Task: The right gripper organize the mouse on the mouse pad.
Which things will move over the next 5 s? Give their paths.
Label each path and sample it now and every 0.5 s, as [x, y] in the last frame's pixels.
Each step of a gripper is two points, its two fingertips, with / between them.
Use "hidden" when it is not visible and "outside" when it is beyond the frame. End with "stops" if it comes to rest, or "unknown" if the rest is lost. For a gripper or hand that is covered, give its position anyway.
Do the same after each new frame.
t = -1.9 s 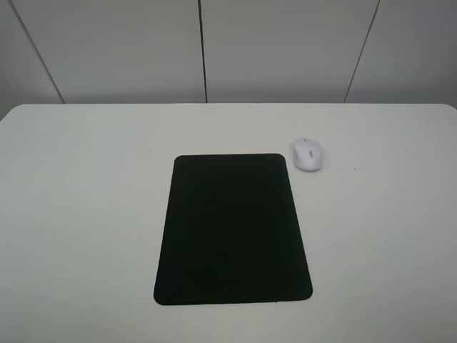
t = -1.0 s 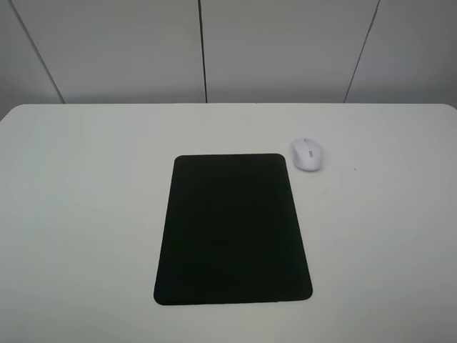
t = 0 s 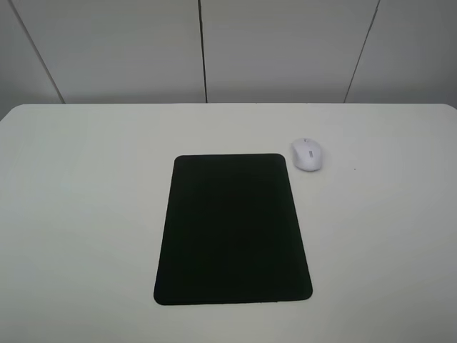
white computer mouse: [307, 154] [307, 154] [307, 154] [307, 154] [307, 154] [307, 154] [307, 154] [309, 154] [311, 154] [313, 151] [311, 140]
right gripper: outside [422, 144]/[455, 145] [342, 127]/[395, 127] [298, 134]/[342, 131] [291, 146]/[333, 144] [291, 155]/[331, 152] [290, 157]/[330, 154] [292, 158]/[328, 154] [295, 157]/[326, 154] [297, 155]/[328, 151] [293, 144]/[328, 139]

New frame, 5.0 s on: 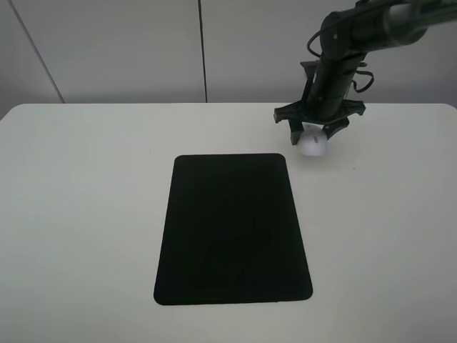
white computer mouse: [311, 140] [278, 148] [241, 172] [217, 191] [219, 189] [221, 199] [221, 203] stops
right gripper: [293, 144]/[328, 139] [261, 153]/[296, 147] [223, 179]/[259, 170] [198, 198]/[235, 189] [200, 196]/[238, 188] [203, 206]/[239, 197] [203, 209]/[239, 201] [199, 210]/[243, 201] [191, 200]/[247, 189] [227, 174]/[275, 166] [347, 165]/[398, 168]

